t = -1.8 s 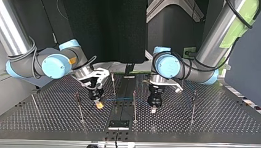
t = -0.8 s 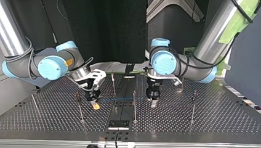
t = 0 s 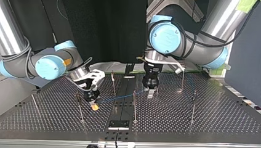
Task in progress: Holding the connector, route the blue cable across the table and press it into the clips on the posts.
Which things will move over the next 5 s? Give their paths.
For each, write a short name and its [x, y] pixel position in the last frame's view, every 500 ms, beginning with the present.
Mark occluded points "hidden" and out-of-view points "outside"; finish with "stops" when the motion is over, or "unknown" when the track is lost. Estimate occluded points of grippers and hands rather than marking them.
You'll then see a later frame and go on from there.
blue cable with connector: [150, 89] [148, 86] [148, 86] [148, 86] [147, 86] [147, 87] [146, 87] [147, 87] [148, 88] [147, 87] [145, 86]
robot's left gripper: [148, 93] [139, 88] [135, 87] [124, 88] [122, 97] [120, 100] [120, 102] [122, 101] [121, 94] [124, 86] [122, 79]
robot's right gripper: [97, 104] [96, 104] [96, 104] [96, 104] [95, 104] [95, 104] [95, 104] [95, 104] [97, 102] [96, 93] [93, 88]

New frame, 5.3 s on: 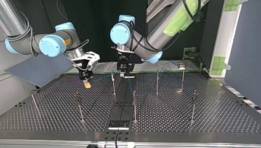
robot's left gripper: [121, 76] [118, 75] [121, 70] [120, 70] [120, 72] [120, 76] [121, 79] [123, 87] [127, 85] [125, 81] [114, 71]
robot's right gripper: [90, 83] [96, 70] [97, 65] [96, 67] [95, 68] [93, 69] [92, 71] [89, 74] [84, 76] [80, 76] [78, 76]

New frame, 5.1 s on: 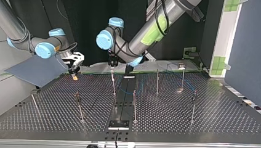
blue cable with connector: [138, 84] [138, 84] [138, 84] [138, 84] [138, 84] [138, 84] [138, 84] [137, 84] [136, 84] [134, 84] [132, 85]
robot's left gripper: [112, 69] [104, 68] [102, 70] [100, 73] [100, 75] [101, 77] [101, 76] [101, 77] [94, 82] [88, 79] [86, 86]
robot's right gripper: [78, 76] [78, 76] [78, 76] [78, 76] [79, 76] [79, 76] [79, 77] [74, 81] [69, 84] [62, 88] [55, 92]

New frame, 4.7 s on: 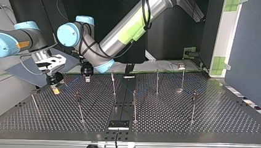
robot's left gripper: [87, 81] [87, 90] [94, 97] [92, 89] [89, 95] [94, 103] [95, 103] [95, 99] [95, 92] [90, 88] [89, 88]
robot's right gripper: [61, 88] [53, 94] [53, 94] [55, 94] [53, 96] [55, 98] stops

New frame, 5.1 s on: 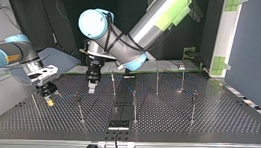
robot's left gripper: [90, 89] [99, 90] [107, 82] [116, 71] [120, 64] [125, 57] [128, 52] [135, 44] [139, 39] stops

